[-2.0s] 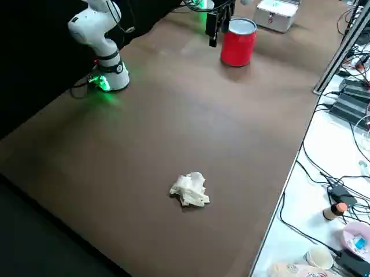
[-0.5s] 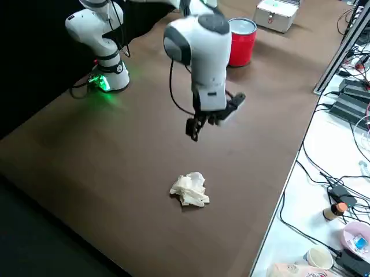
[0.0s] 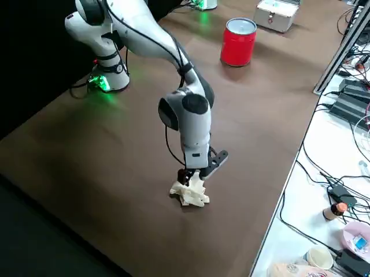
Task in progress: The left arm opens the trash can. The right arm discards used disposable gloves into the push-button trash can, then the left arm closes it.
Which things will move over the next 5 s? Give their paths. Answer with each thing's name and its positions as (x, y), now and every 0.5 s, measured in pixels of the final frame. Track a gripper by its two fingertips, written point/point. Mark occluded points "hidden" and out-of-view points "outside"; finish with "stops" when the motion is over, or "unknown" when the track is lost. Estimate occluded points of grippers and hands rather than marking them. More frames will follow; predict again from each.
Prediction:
white disposable gloves: (190, 189) (190, 189) (191, 191) (192, 193) (193, 193) (200, 164) (208, 130) (218, 94) (227, 61) (232, 49) (236, 37)
robot's left gripper: outside outside outside (250, 14)/(250, 14) (247, 23)/(247, 23) (243, 26)/(243, 26) (240, 27)/(240, 27) (240, 29)/(240, 29) (240, 30)/(240, 30) (240, 26)/(240, 26) (245, 13)/(245, 13)
robot's right gripper: (188, 183)/(203, 168) (184, 192)/(199, 178) (180, 200)/(195, 187) (184, 198)/(196, 189) (195, 191)/(195, 191) (200, 180)/(200, 180) (207, 137)/(207, 136) (219, 86)/(219, 86) (228, 57)/(229, 57) (234, 43)/(234, 43) (236, 37)/(237, 36)

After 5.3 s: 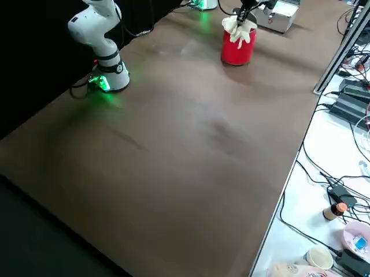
robot's right gripper: (240, 26)/(240, 26) (247, 21)/(247, 20) (244, 22)/(244, 21) (243, 16)/(243, 15) (243, 20)/(243, 20) (241, 25)/(241, 25) (243, 26)/(243, 25) (247, 22)/(247, 22) (244, 23)/(244, 23) (240, 26)/(241, 26) (242, 29)/(243, 28)

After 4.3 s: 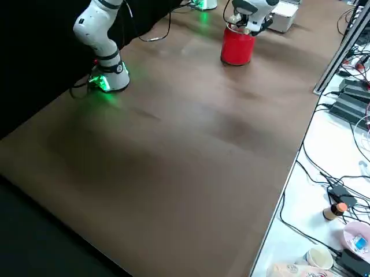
robot's left gripper: outside outside outside outside outside outside outside outside outside (263, 1)/(263, 1) (257, 4)/(257, 4)
robot's right gripper: (241, 24)/(242, 24) (242, 29)/(242, 28) (241, 29)/(245, 26) (240, 29)/(248, 24) (240, 25)/(248, 21) (241, 23)/(250, 19) (245, 44)/(254, 38) (239, 64)/(247, 56) (224, 67)/(237, 53) (220, 55)/(233, 41) (218, 56)/(232, 42)

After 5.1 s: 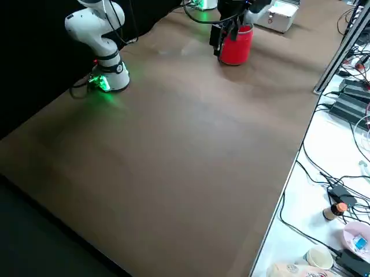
robot's left gripper: (256, 4)/(256, 4) (251, 2)/(251, 1) (246, 2)/(246, 2) (246, 9)/(246, 9) (242, 14)/(242, 14) (238, 20)/(238, 20) (236, 25)/(236, 25) stops
robot's right gripper: (217, 55)/(231, 41) (217, 40)/(231, 26) (214, 37)/(228, 23) (215, 38)/(228, 24) (216, 38)/(228, 24) (217, 37)/(229, 23) stops

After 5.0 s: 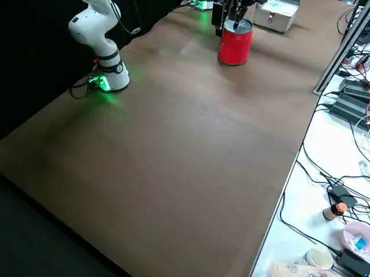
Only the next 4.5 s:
robot's left gripper: (236, 26)/(236, 26) (236, 24)/(236, 24) (243, 11)/(245, 9) outside outside outside outside outside outside outside
robot's right gripper: (219, 36)/(231, 21) (218, 35)/(230, 21) (214, 36)/(226, 22) (212, 36)/(224, 21) (211, 38)/(223, 24) stops

